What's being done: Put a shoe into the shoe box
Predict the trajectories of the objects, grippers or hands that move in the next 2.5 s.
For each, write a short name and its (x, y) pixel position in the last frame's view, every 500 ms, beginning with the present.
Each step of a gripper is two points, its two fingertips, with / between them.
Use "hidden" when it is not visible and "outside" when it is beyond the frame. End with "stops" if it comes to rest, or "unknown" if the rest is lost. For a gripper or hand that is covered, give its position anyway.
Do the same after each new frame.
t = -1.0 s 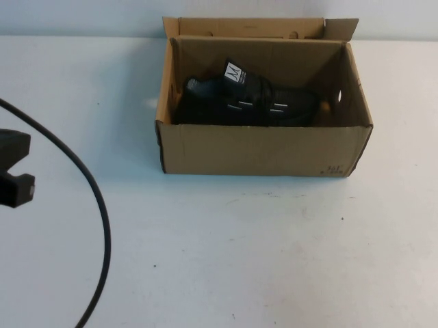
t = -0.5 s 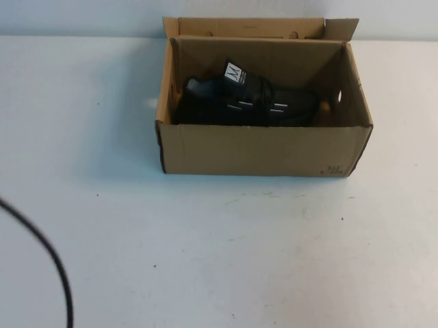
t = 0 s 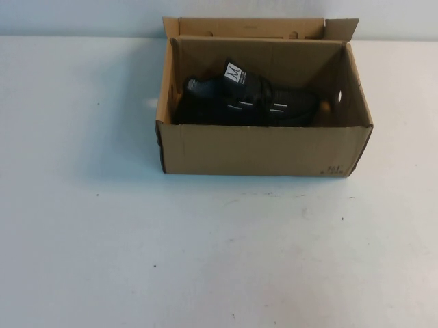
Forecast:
robot's left gripper: (7, 274)/(7, 274) (33, 317)/(33, 317) (28, 316)/(28, 316) stops

